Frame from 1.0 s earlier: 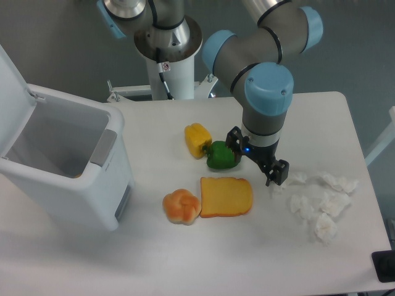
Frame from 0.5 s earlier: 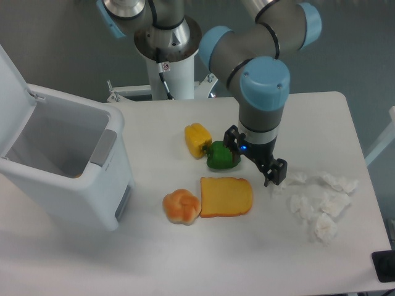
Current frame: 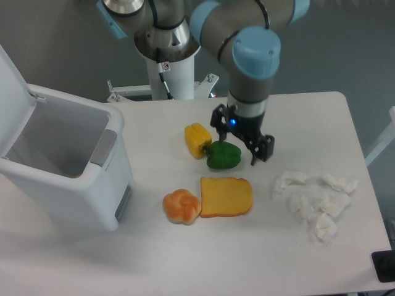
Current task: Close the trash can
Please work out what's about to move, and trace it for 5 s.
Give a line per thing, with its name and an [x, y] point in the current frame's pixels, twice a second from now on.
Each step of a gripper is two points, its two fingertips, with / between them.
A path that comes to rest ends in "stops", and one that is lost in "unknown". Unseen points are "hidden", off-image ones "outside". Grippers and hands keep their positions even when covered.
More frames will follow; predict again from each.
white trash can lid: [6, 102] [6, 102] [6, 102] [6, 102] [6, 102] [6, 102] [6, 102] [7, 102] [10, 104] [18, 110] [26, 116]
gripper: [252, 160]/[222, 140] [210, 119]/[178, 102] [143, 85]/[109, 69] [87, 75]/[53, 54] [47, 59]/[8, 33] [28, 54]/outside [14, 54]/outside [26, 68]/outside [42, 76]/outside [82, 85]/[31, 67] [92, 116]/[43, 100]

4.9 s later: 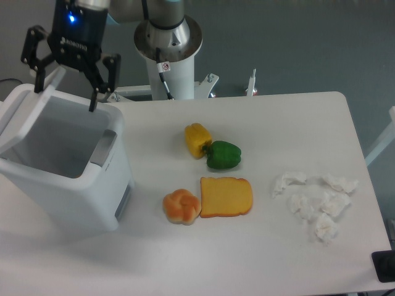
white trash can lid: [24, 114] [34, 122] [38, 125] [42, 127] [46, 129] [48, 131] stops
gripper: [90, 110]/[40, 94] [97, 131]/[49, 115] [107, 142]/[59, 128] [112, 146]/[65, 132] [119, 151]/[73, 138] [127, 157]/[81, 146] [130, 159]/[85, 148] [130, 159]/[85, 149] [158, 156]/[110, 147] [242, 176]/[199, 170] [268, 192]/[230, 179]

